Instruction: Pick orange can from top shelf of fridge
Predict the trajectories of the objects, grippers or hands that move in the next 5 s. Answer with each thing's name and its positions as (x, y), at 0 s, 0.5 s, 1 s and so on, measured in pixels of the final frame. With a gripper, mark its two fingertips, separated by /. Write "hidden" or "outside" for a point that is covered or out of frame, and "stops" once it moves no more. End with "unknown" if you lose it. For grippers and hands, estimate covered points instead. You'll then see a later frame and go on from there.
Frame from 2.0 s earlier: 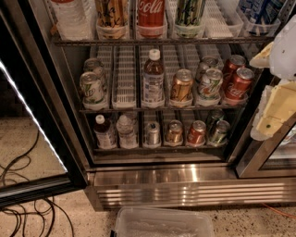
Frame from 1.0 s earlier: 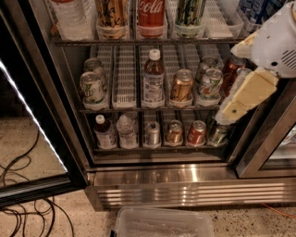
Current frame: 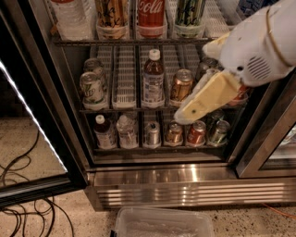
robot gripper: (177, 119)/(203, 49) (134, 137)/(171, 62) (92, 155)/(140, 76) (87, 151)/(138, 75) (73, 140)/(133, 72) (76, 117)/(146, 56) (78, 106)/(155, 49) (80, 103)/(160, 46) (90, 98)/(172, 43) (88, 89)/(171, 35) (85, 80)/(170, 26)

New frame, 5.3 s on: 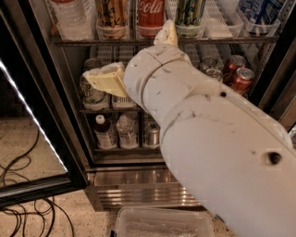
robot gripper: (84, 74)/(170, 20) (78, 62)/(167, 14) (73, 51)/(164, 7) (67, 42)/(159, 3) (59, 37)/(149, 3) (51, 33)/(139, 4) (63, 28)/(134, 5) (84, 22)/(131, 7) (89, 18)/(129, 6) (87, 15)/(127, 3) (86, 12)/(125, 1)

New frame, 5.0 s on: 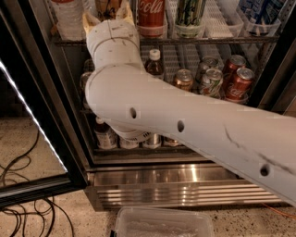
orange LaCroix can: (111, 14) (111, 14) (110, 13) (110, 13) (109, 12) (108, 11) (107, 5) (105, 3) (103, 1) (96, 8) (86, 9)
robot gripper: (86, 12)/(125, 1) (88, 11)/(127, 1) (86, 7)/(127, 0) (87, 3)/(127, 0) (88, 0)/(125, 0) (89, 0)/(124, 0) (87, 0)/(122, 0) (83, 0)/(119, 0) (80, 0)/(116, 0) (73, 0)/(110, 0) (61, 1)/(98, 0)

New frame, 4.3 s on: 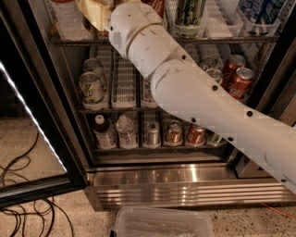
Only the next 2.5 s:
orange LaCroix can: (99, 7) (90, 9) (87, 19) (87, 32) (87, 46) (85, 52)
robot gripper: (77, 0)/(114, 0) (65, 1)/(102, 0) (61, 12)/(98, 8) (61, 29)/(99, 19) (62, 46)/(99, 30) (60, 52)/(97, 35)

